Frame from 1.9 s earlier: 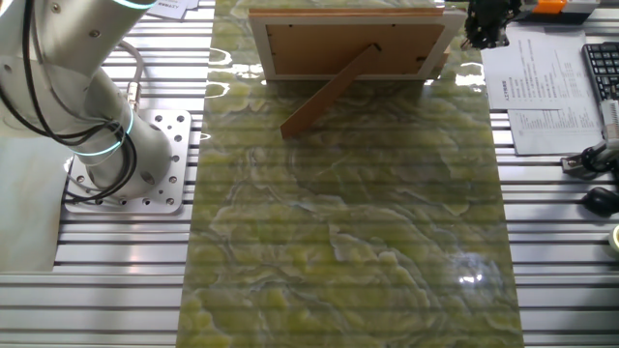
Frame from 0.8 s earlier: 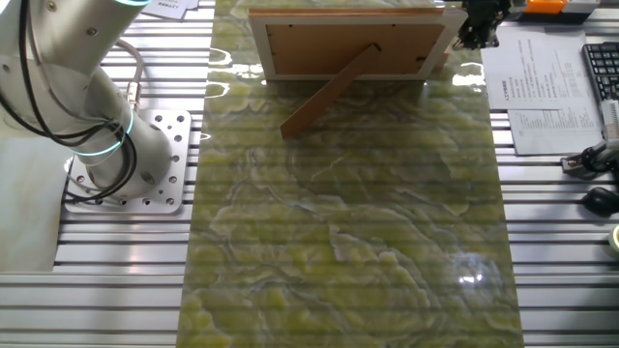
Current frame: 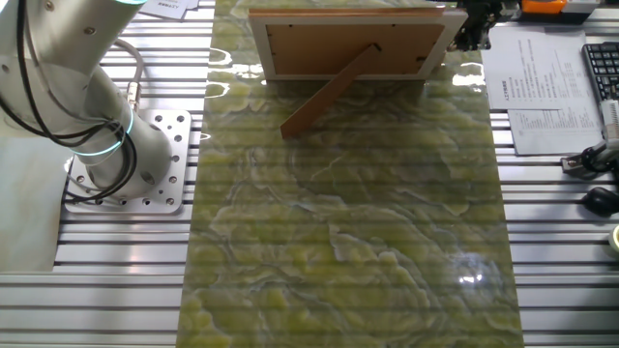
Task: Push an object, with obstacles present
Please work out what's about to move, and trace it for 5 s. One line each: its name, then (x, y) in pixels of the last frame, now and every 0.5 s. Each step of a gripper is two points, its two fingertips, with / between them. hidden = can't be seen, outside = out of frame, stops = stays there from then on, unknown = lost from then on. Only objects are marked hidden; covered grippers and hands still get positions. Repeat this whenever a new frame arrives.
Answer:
gripper: (448, 53)/(448, 53) (445, 51)/(445, 51) (439, 54)/(439, 54) (436, 53)/(436, 53) (435, 51)/(435, 51) (435, 52)/(435, 52) (436, 52)/(436, 52) (435, 51)/(435, 51) (426, 50)/(426, 50) (418, 49)/(418, 49) (409, 48)/(409, 48)

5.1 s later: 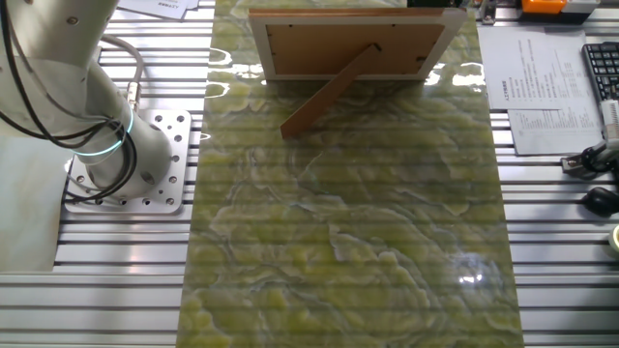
gripper: (407, 48)/(407, 48) (403, 47)/(403, 47) (402, 48)/(402, 48) (403, 42)/(403, 42) (407, 35)/(407, 35) (425, 23)/(425, 23) (463, 15)/(463, 15) (472, 21)/(472, 21) (475, 30)/(475, 30) stops

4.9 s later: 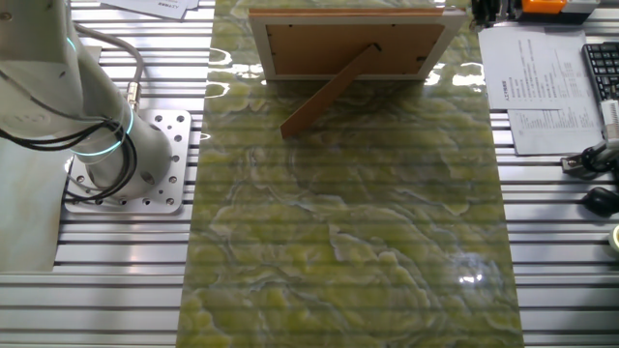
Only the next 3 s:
gripper: (472, 29)/(472, 29) (475, 29)/(475, 29) (504, 25)/(504, 25) (519, 52)/(519, 52) (519, 77)/(519, 77) (492, 106)/(492, 106) (491, 130)/(491, 130)

